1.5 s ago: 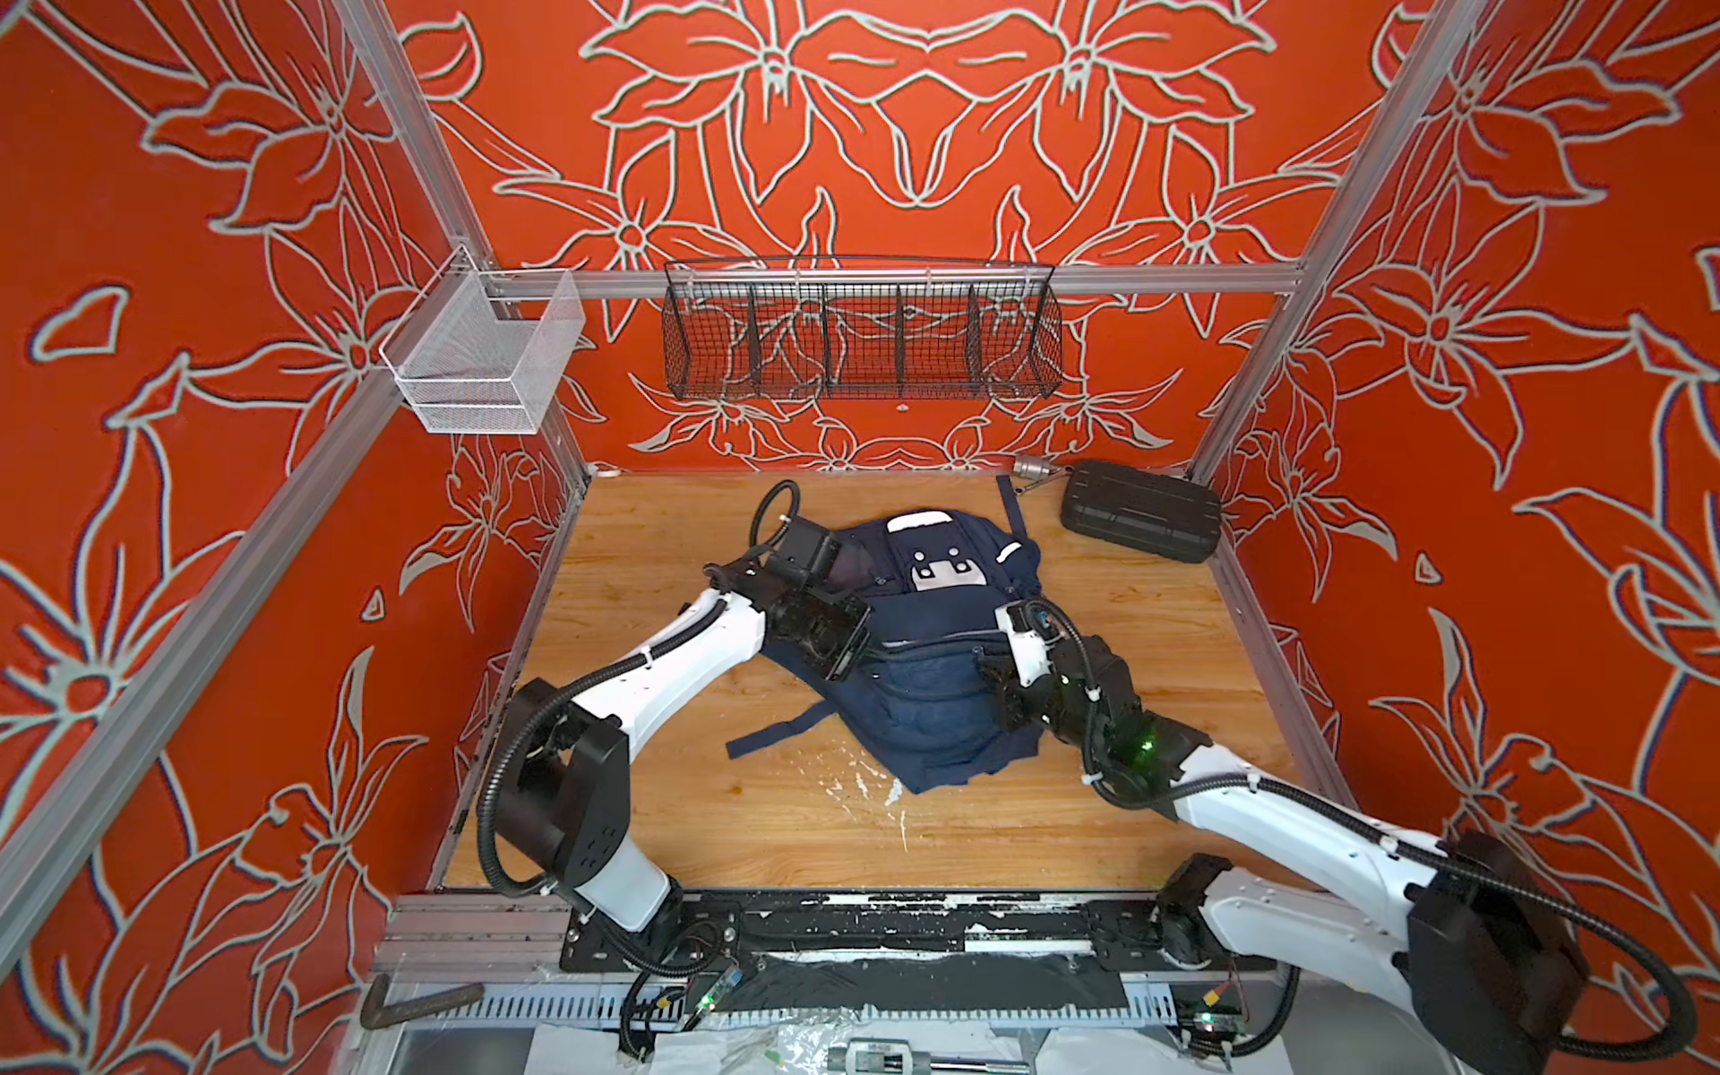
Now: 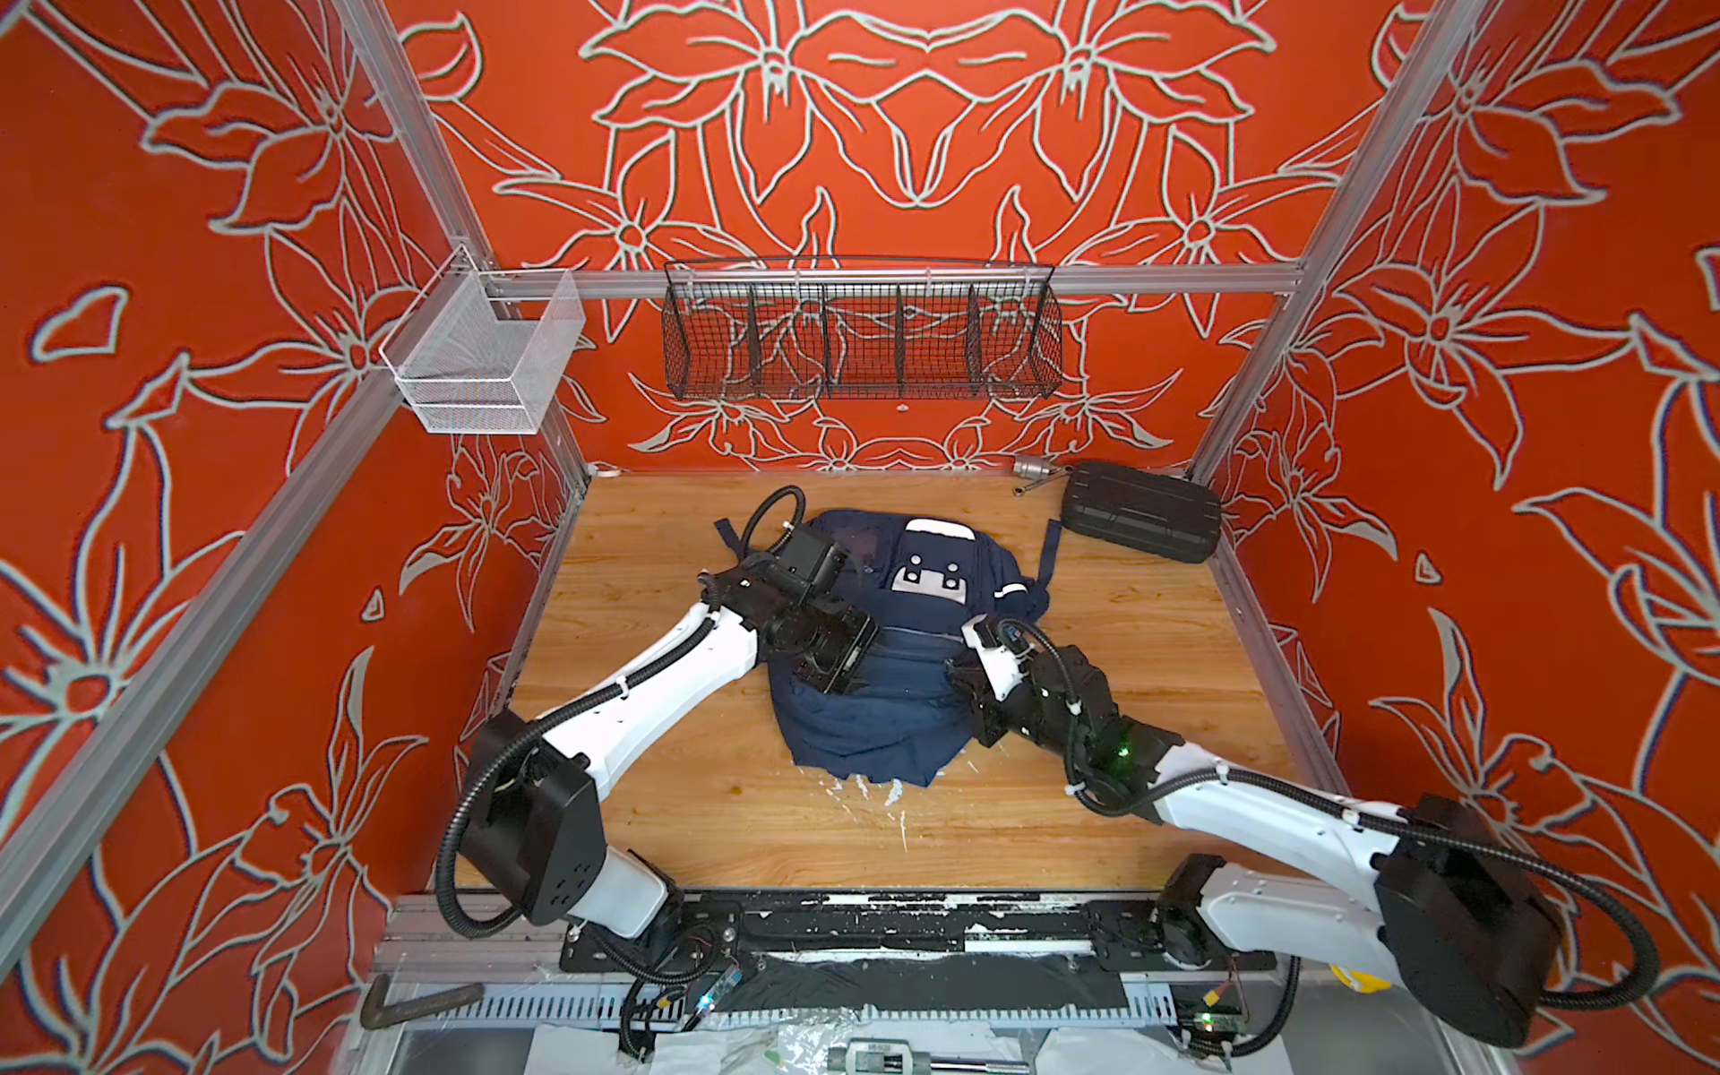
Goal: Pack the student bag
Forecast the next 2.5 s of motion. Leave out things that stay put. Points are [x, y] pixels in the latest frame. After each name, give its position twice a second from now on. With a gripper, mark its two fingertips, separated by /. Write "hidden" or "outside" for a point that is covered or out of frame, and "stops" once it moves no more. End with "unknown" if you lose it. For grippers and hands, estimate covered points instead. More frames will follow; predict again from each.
robot's left gripper: [869, 677]/[887, 648] [900, 658]/[900, 657] [884, 656]/[885, 655] [884, 660]/[885, 659] [865, 649]/[885, 624] [691, 635]/[759, 609]
robot's right gripper: [947, 675]/[949, 673] [946, 677]/[947, 676] [969, 666]/[970, 664] [973, 665]/[975, 664] [991, 649]/[1021, 635] [1074, 624]/[1144, 618]

